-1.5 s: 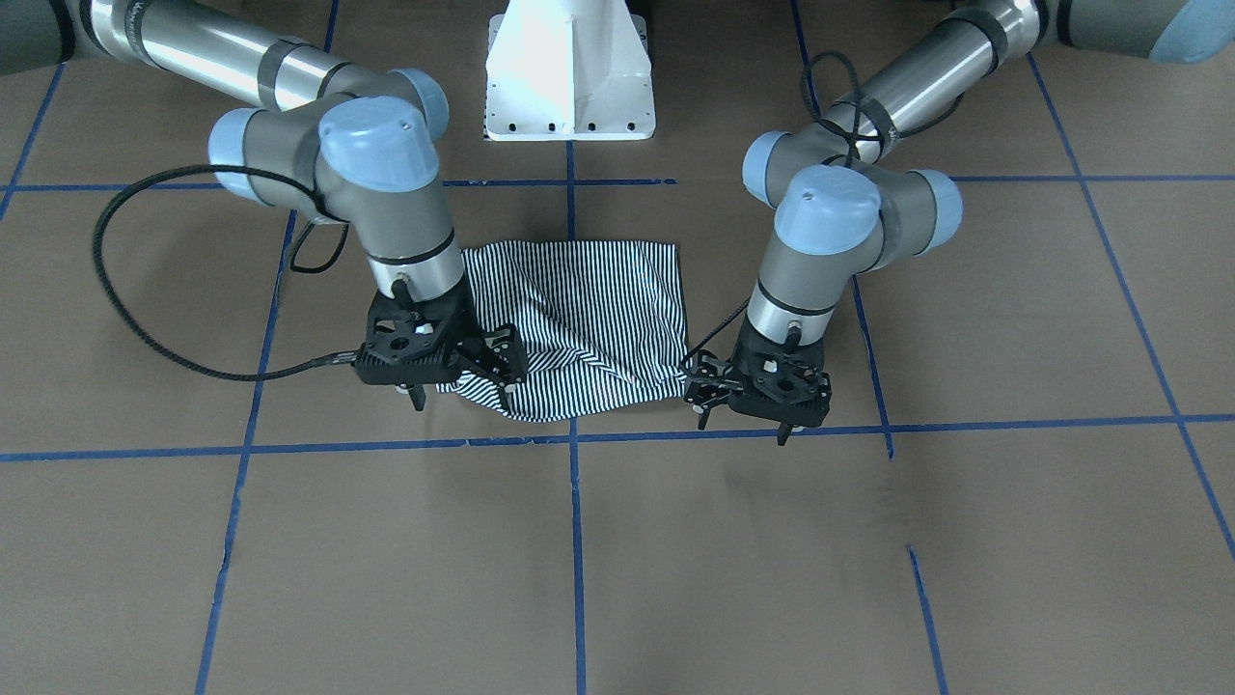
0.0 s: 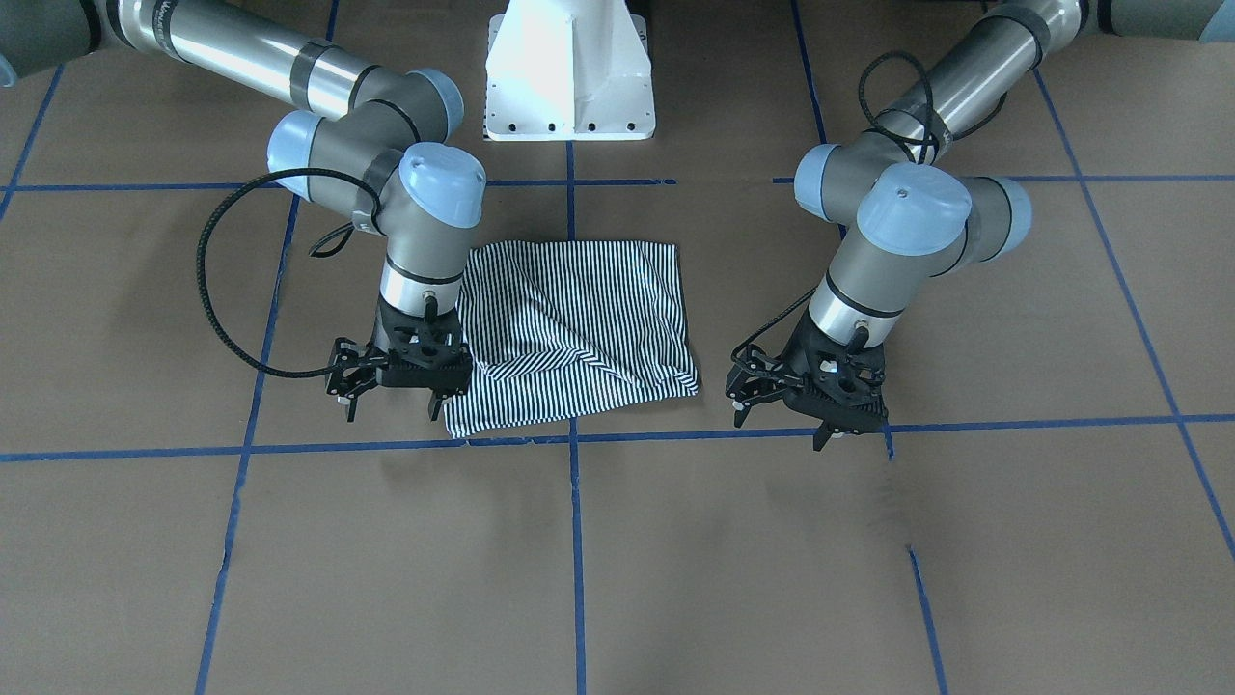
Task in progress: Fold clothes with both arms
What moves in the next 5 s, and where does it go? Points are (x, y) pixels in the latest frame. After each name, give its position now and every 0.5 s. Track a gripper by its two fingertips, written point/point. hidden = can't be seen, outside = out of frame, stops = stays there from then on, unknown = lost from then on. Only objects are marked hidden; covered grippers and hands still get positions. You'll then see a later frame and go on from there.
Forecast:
robot's left gripper: (812, 445)/(740, 423) (810, 444)/(738, 421) (805, 434)/(732, 409) (804, 430)/(731, 405) (802, 428)/(729, 403) (802, 429)/(730, 404) (802, 428)/(729, 403) (829, 399)/(754, 373) (1077, 364)/(984, 334) outside/(1219, 296) outside
robot's right gripper: (433, 415)/(357, 416) (466, 407)/(388, 414) (485, 326)/(406, 333) (512, 272)/(443, 272) (507, 269)/(441, 270) (505, 277)/(441, 276) (509, 279)/(444, 279) (429, 302)/(350, 305) (154, 314)/(54, 331) outside outside

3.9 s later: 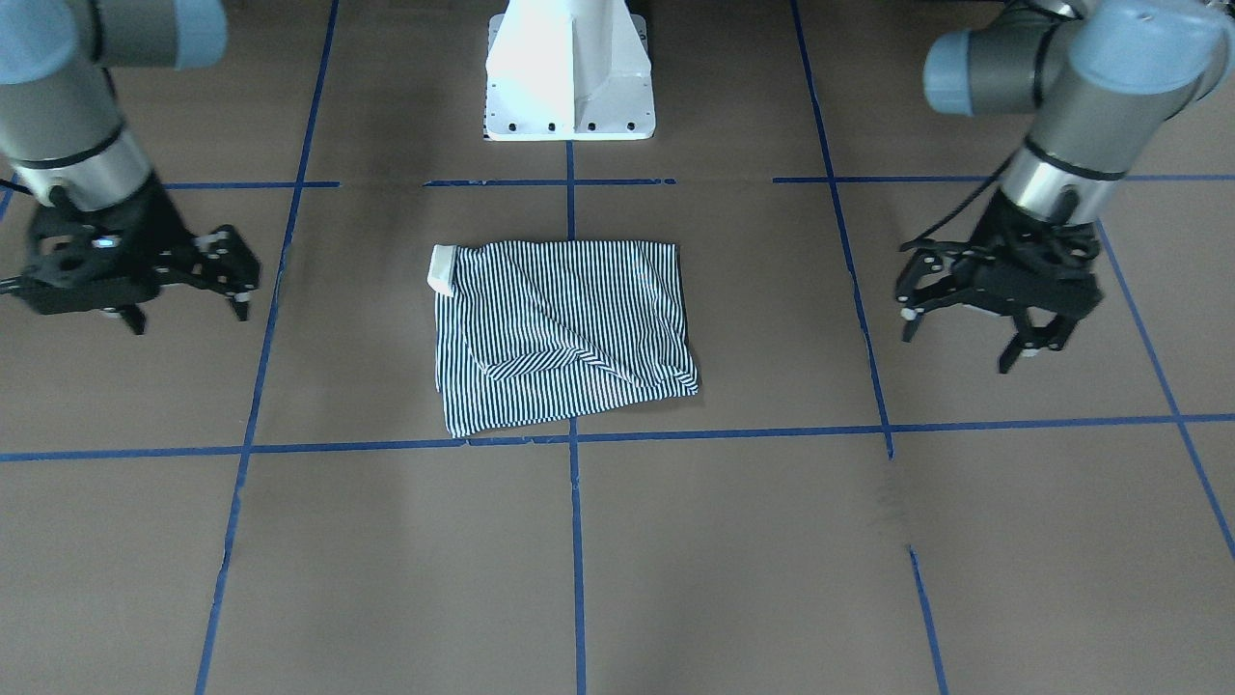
robot's left gripper: (997, 369)/(910, 339) outside/(1183, 301) outside outside outside outside outside outside stops
robot's right gripper: (239, 315)/(143, 329) outside outside outside stops

